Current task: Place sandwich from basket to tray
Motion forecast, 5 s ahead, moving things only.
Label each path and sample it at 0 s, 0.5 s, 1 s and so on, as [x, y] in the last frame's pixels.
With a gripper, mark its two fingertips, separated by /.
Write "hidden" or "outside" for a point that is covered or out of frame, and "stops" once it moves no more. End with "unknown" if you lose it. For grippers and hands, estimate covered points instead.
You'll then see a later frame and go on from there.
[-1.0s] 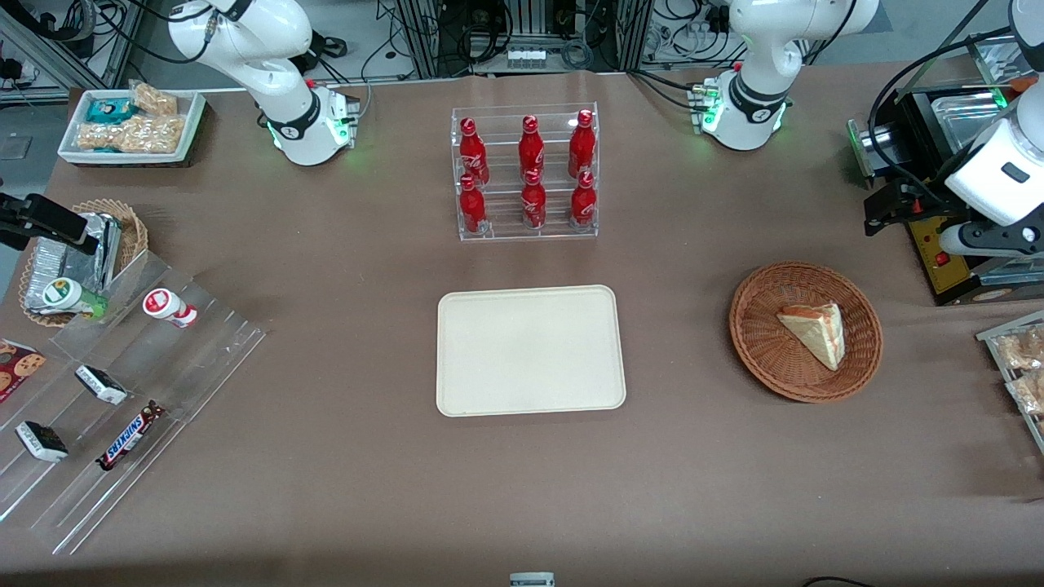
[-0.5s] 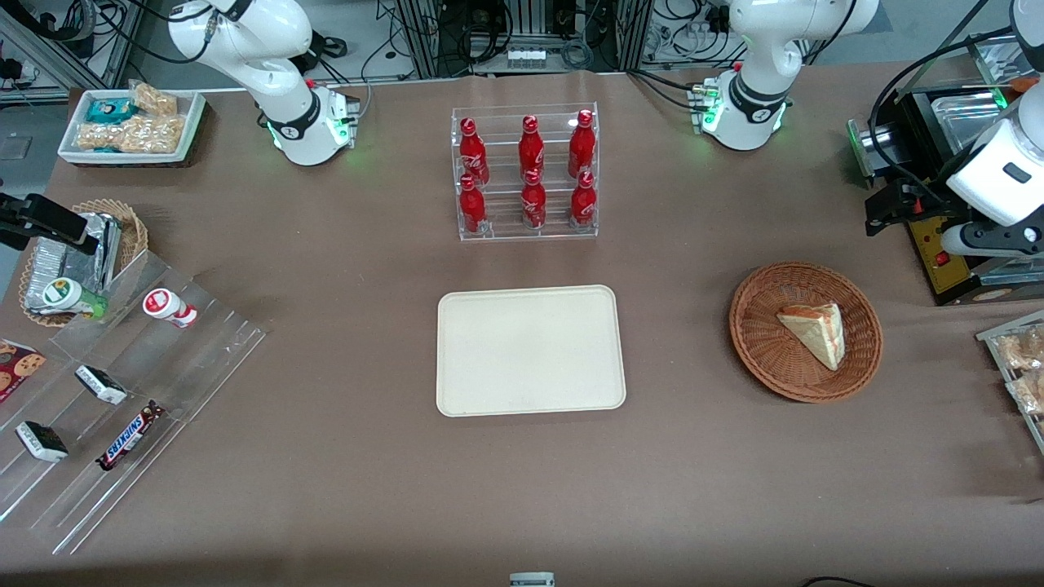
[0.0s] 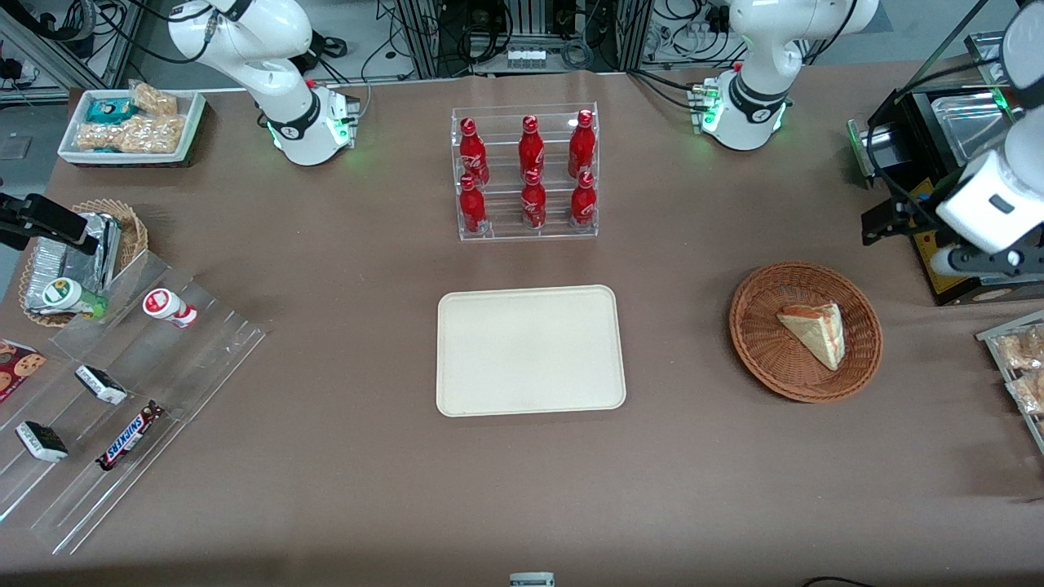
triangular sandwich: [817, 333] [817, 333] [817, 333] [817, 333] [805, 333] [736, 338] [667, 343] [593, 347] [533, 351] stops
gripper: [868, 238]/[935, 239] [863, 276]/[920, 272] [849, 313]/[893, 297] [822, 337]/[848, 304] [810, 336]/[826, 314] [796, 326]/[802, 319] [694, 316]/[702, 312] [582, 324]/[588, 323] [527, 327]/[533, 327] [523, 332]/[534, 331] [506, 311]/[552, 305]

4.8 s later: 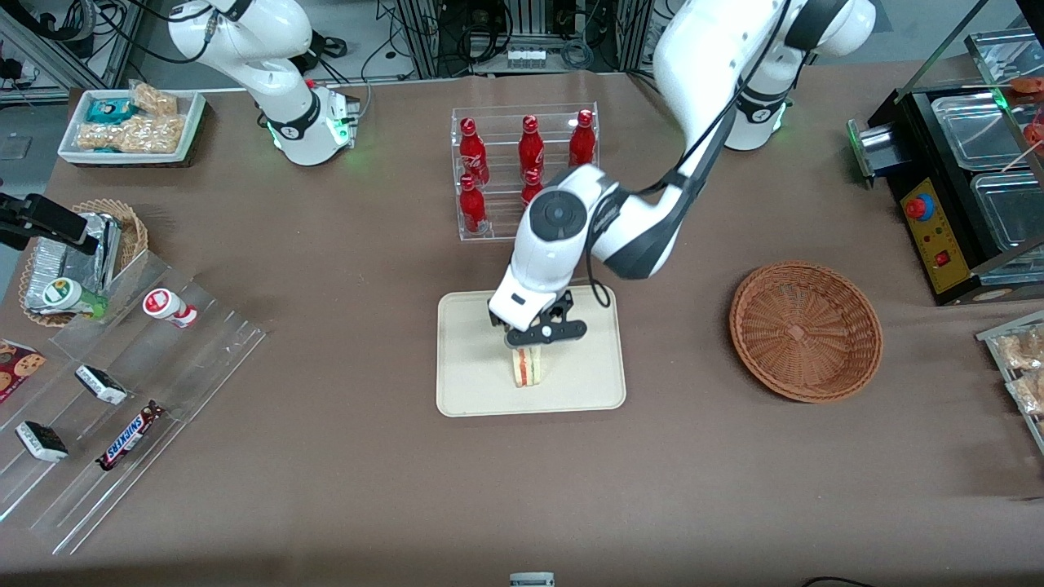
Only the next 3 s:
gripper: [508, 328]/[540, 324] [547, 295]/[599, 283] [650, 326]/[703, 312] [723, 304]/[781, 290] [780, 286]/[840, 275] [834, 275]/[896, 271] [857, 251]/[924, 255]

